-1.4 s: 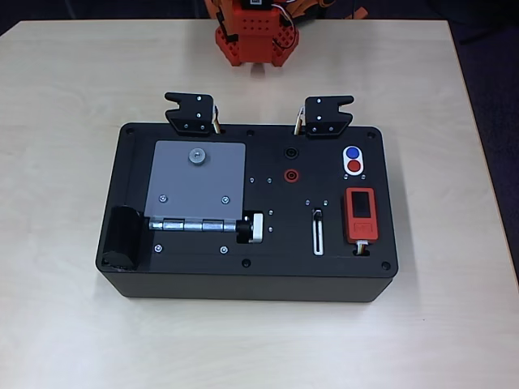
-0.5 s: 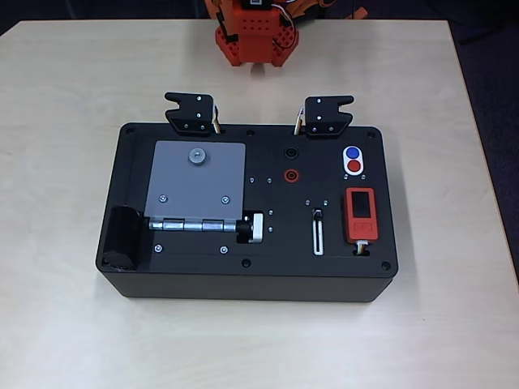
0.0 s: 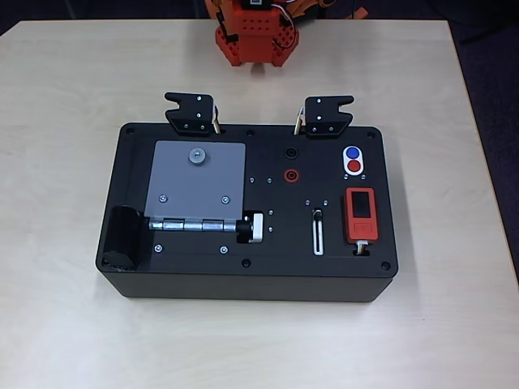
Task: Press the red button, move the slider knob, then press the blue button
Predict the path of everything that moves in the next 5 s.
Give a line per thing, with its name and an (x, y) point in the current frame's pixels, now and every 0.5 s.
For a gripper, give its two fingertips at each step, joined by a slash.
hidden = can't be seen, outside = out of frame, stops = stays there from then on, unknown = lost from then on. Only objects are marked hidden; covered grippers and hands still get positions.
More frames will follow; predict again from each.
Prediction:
gripper: outside outside outside outside outside outside outside outside (337, 12)/(323, 14) (328, 72)/(315, 74) (358, 122)/(343, 125)

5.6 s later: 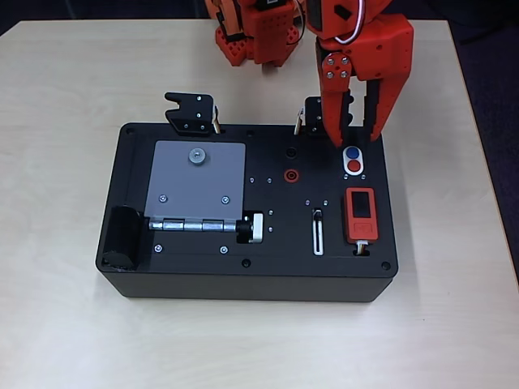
gripper: (366, 140)/(351, 142) (398, 163)/(383, 165) (398, 164)/(383, 166) (392, 158)/(377, 159) (387, 161)/(372, 162) (381, 166)/(368, 166) (386, 163)/(372, 164) (386, 165)/(373, 166) (392, 162)/(378, 163) (391, 164)/(378, 165) (387, 160)/(373, 161)

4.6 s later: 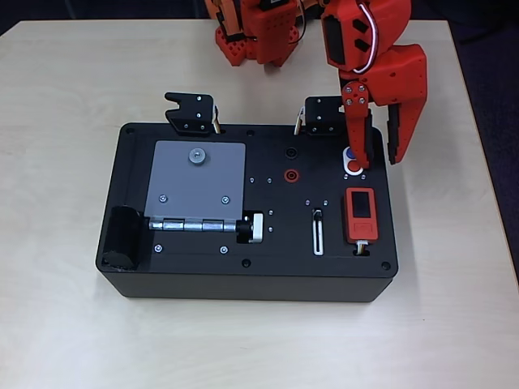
gripper: (391, 164)/(378, 165) (385, 161)/(371, 163) (382, 163)/(368, 164) (383, 163)/(369, 164) (383, 164)/(369, 166) (388, 166)/(374, 167) (388, 166)/(374, 168) (380, 164)/(364, 167) (343, 188)/(342, 188) (325, 199)/(325, 199) (321, 210)/(321, 210)

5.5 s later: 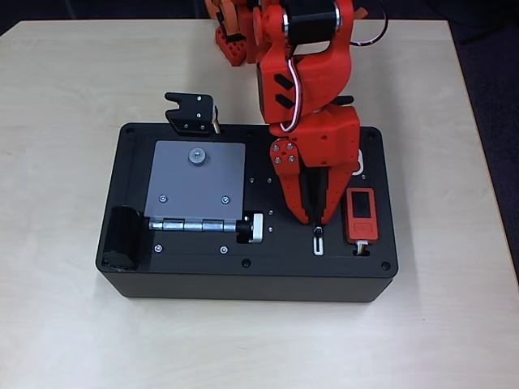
black slider knob: (319, 232) (319, 243) stops
gripper: (321, 224)/(321, 224) (319, 243)/(319, 243) (330, 217)/(330, 217) (365, 157)/(365, 157) (365, 137)/(365, 137) (366, 142)/(366, 142) (370, 147)/(370, 147) (370, 152)/(370, 152) (368, 152)/(368, 152) (368, 152)/(368, 152) (372, 153)/(372, 153)

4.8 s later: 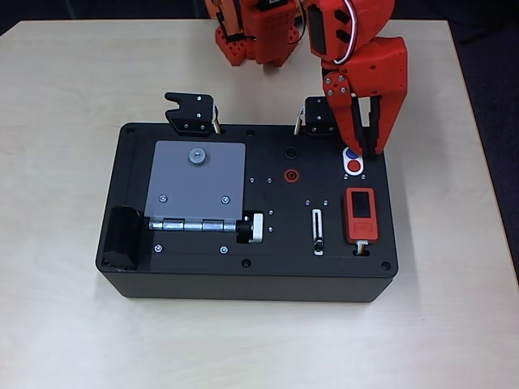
gripper: (372, 153)/(372, 153) (372, 154)/(372, 154) (364, 150)/(361, 150) (369, 140)/(279, 146) (356, 132)/(261, 141) (350, 137)/(254, 146) (353, 142)/(258, 151) (353, 146)/(259, 154) (357, 146)/(264, 155) (346, 144)/(271, 155) (319, 116)/(317, 116)

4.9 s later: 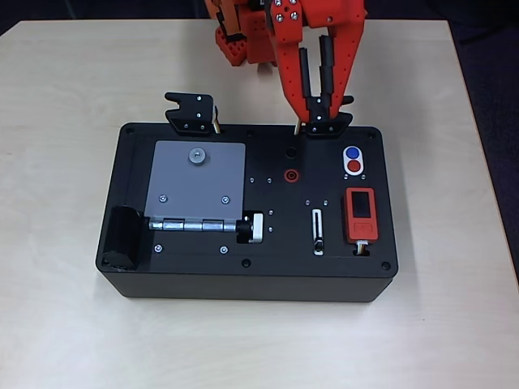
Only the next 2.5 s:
gripper: (325, 120)/(318, 121) (313, 97)/(313, 97) (309, 69)/(309, 69) (260, 99)/(260, 99) (270, 90)/(270, 90) outside

